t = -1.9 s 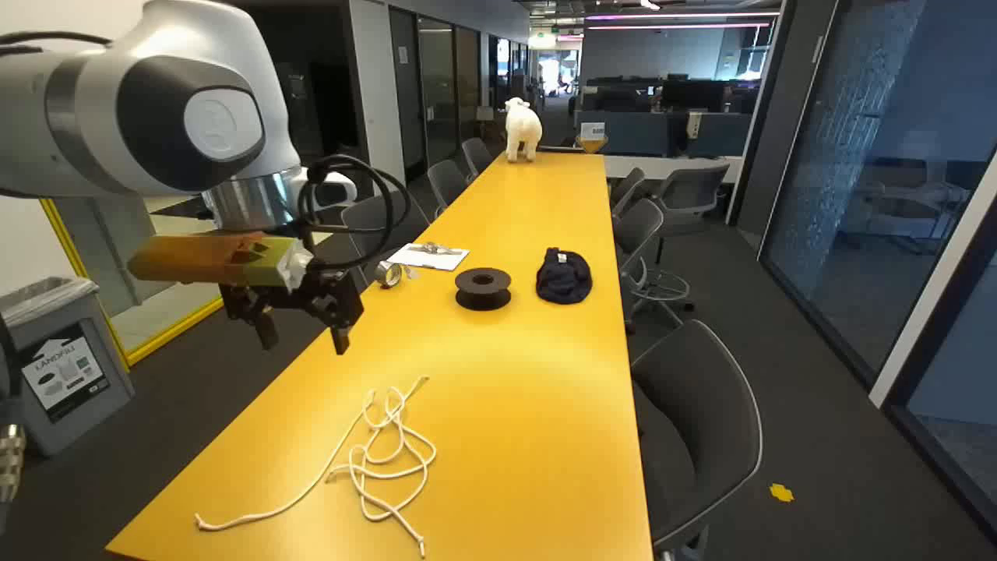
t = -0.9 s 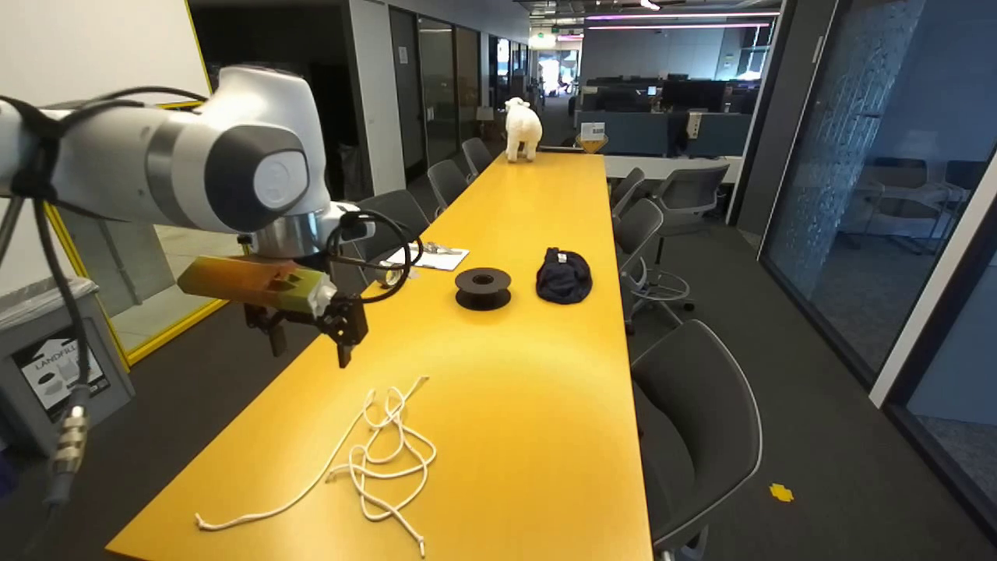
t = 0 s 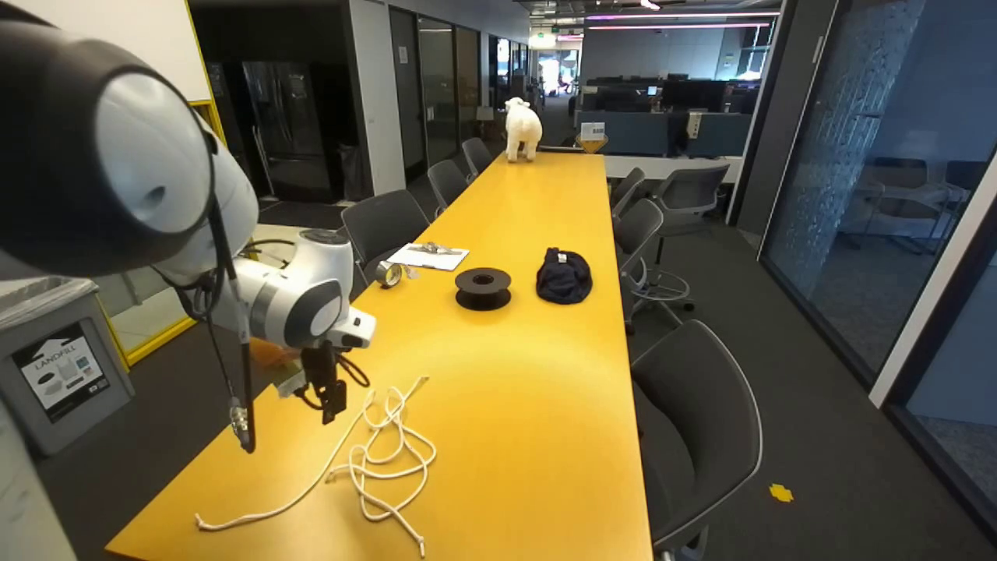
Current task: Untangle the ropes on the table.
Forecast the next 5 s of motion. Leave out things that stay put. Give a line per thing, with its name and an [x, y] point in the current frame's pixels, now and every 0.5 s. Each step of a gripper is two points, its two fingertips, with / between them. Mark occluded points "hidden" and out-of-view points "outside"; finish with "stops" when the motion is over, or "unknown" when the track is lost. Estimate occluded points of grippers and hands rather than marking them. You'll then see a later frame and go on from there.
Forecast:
white rope: [330, 463] [330, 463] [330, 463] [330, 463] [330, 463] [330, 463] [331, 462] [332, 461] [332, 458] [332, 435] [361, 359]
gripper: [328, 421]/[303, 393] [332, 435]/[323, 403] [358, 441]/[356, 409] [366, 447]/[367, 415] [376, 447]/[377, 417] [380, 451]/[380, 421] [382, 448]/[382, 427] [383, 437]/[383, 433] [383, 423]/[383, 422] [378, 350]/[377, 349] [370, 252]/[369, 252]

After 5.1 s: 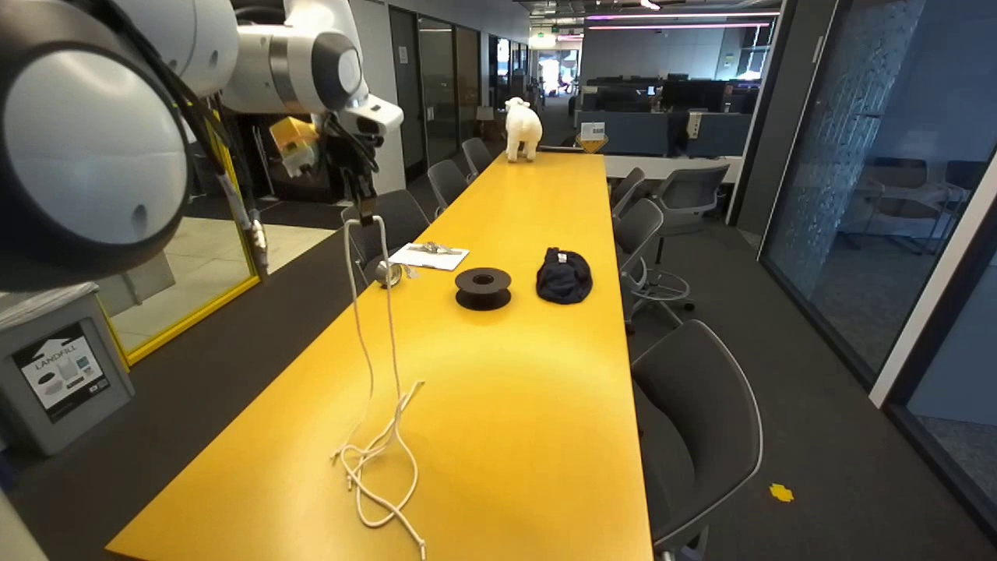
white rope: [369, 338] [378, 255] [402, 235] [430, 266] [457, 304] [471, 352] [477, 356] [472, 377] [466, 398] [485, 431] [504, 445]
gripper: [369, 224]/[369, 223] [370, 133]/[370, 132] [395, 118]/[394, 118] [432, 136]/[432, 135] [458, 178]/[457, 177] [478, 219]/[478, 218] [484, 201]/[484, 200] [479, 201]/[479, 201] [476, 257]/[475, 256] [512, 306]/[511, 305] [549, 321]/[548, 320]

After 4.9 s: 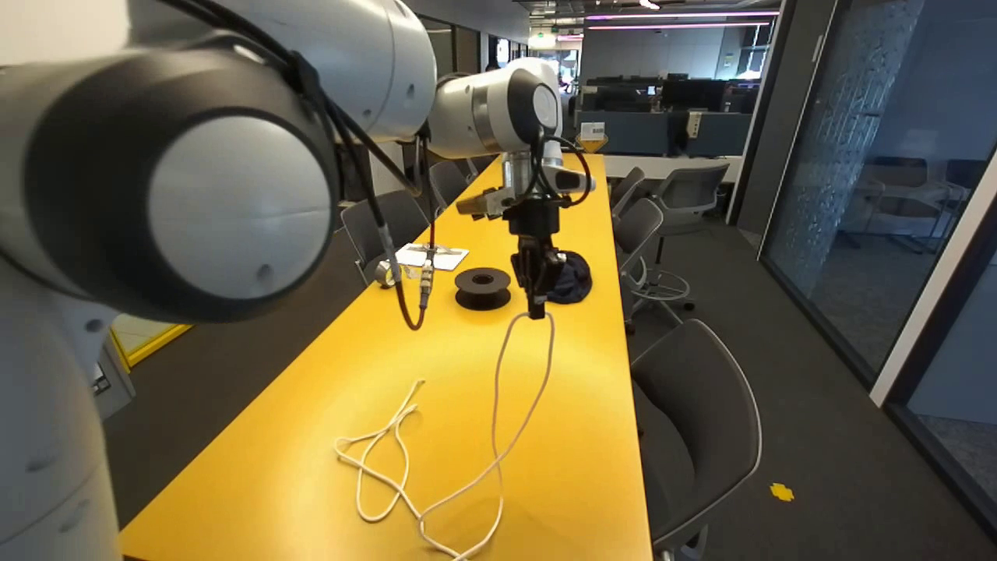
white rope: [498, 444] [519, 449] [520, 456] [520, 462] [520, 471] stops
gripper: [539, 319]/[538, 319] [563, 331]/[562, 331] [560, 353]/[559, 352] [554, 361]/[553, 360] [558, 356]/[547, 352] [559, 342]/[537, 331] [534, 361]/[512, 348] [538, 403]/[518, 388] [550, 432]/[536, 410] [534, 438]/[522, 414] [525, 464]/[514, 436]

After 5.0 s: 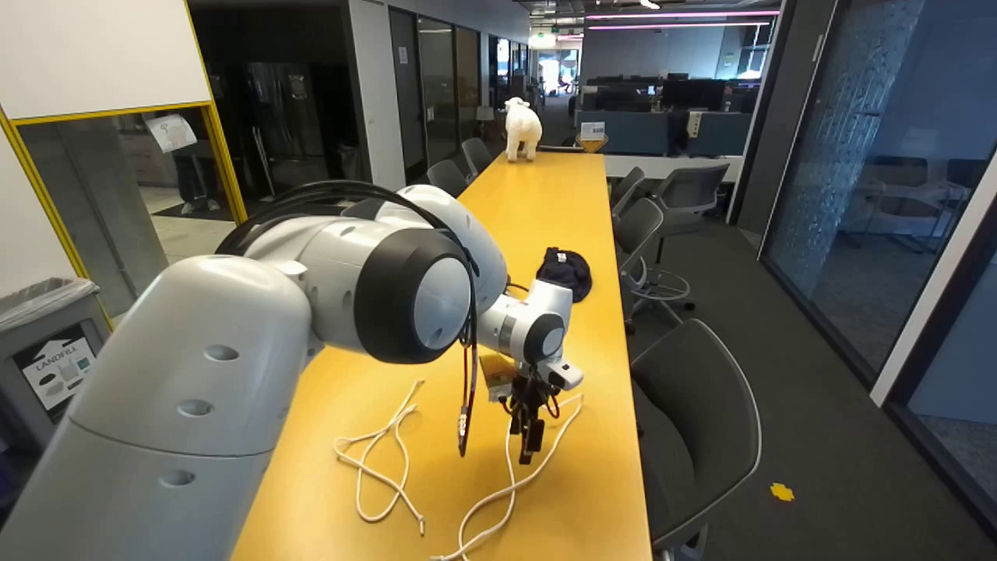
gripper: [525, 464]/[514, 436] [542, 456]/[535, 425] [558, 442]/[553, 409] [562, 408]/[556, 376] [552, 392]/[545, 361] [540, 404]/[532, 375] [513, 426]/[497, 396] [491, 465]/[464, 434] [481, 492]/[448, 462] [485, 504]/[452, 474] [485, 508]/[454, 479]

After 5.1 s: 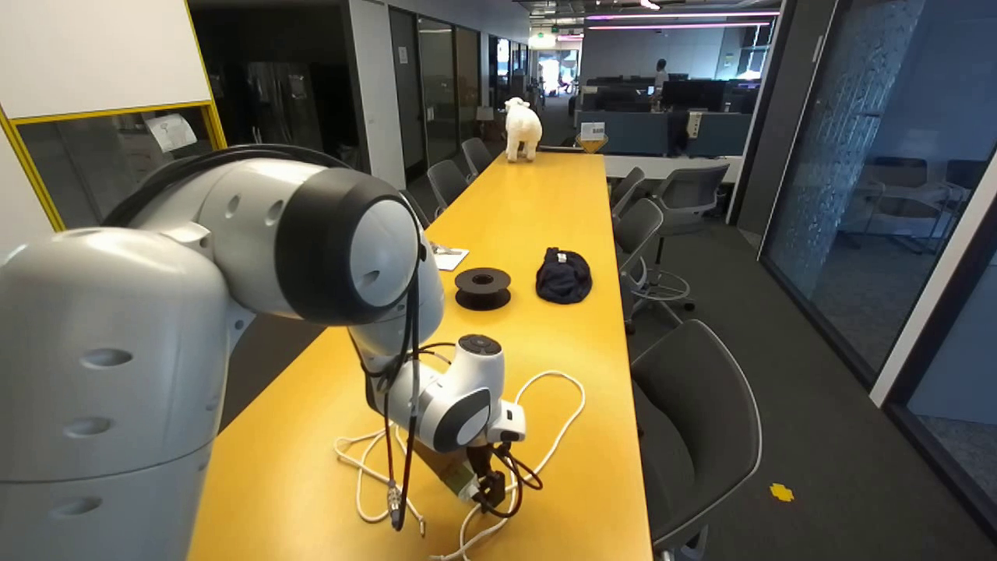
gripper: [485, 508]/[454, 479] [485, 506]/[455, 477] [481, 501]/[466, 487] [477, 495]/[476, 494] [470, 474]/[469, 473] [483, 419]/[482, 417] [522, 443]/[520, 442] [528, 517]/[526, 515] [537, 534]/[536, 533] [544, 520]/[542, 519] [546, 533]/[537, 528]

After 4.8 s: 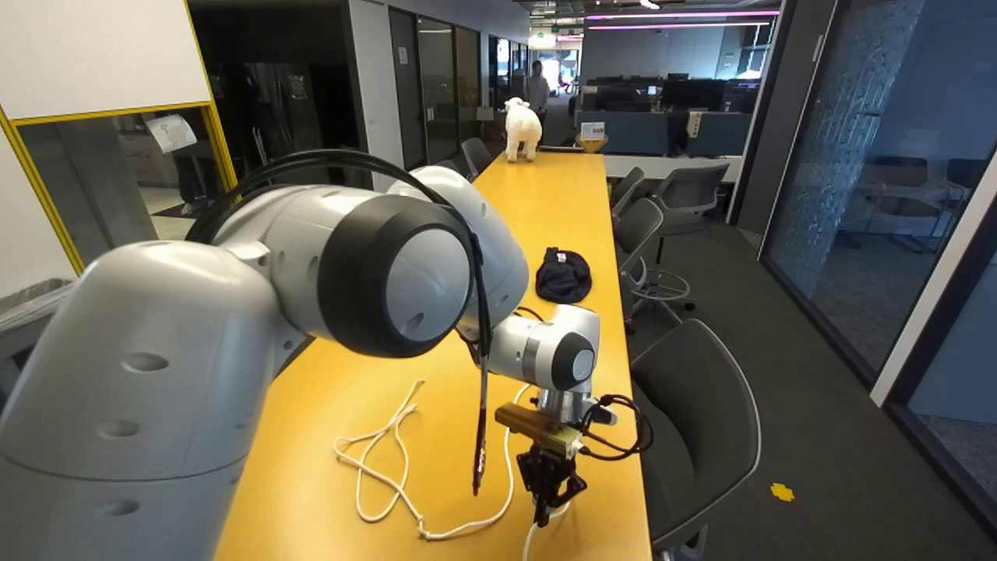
gripper: [543, 526]/[542, 525] [554, 532]/[531, 518] [531, 477]/[491, 459] [461, 442]/[420, 432] [404, 429]/[364, 422] [363, 431]/[320, 428] [350, 442]/[307, 443] [356, 436]/[314, 437] [357, 439]/[316, 440] [357, 442]/[317, 442] [346, 448]/[330, 448]

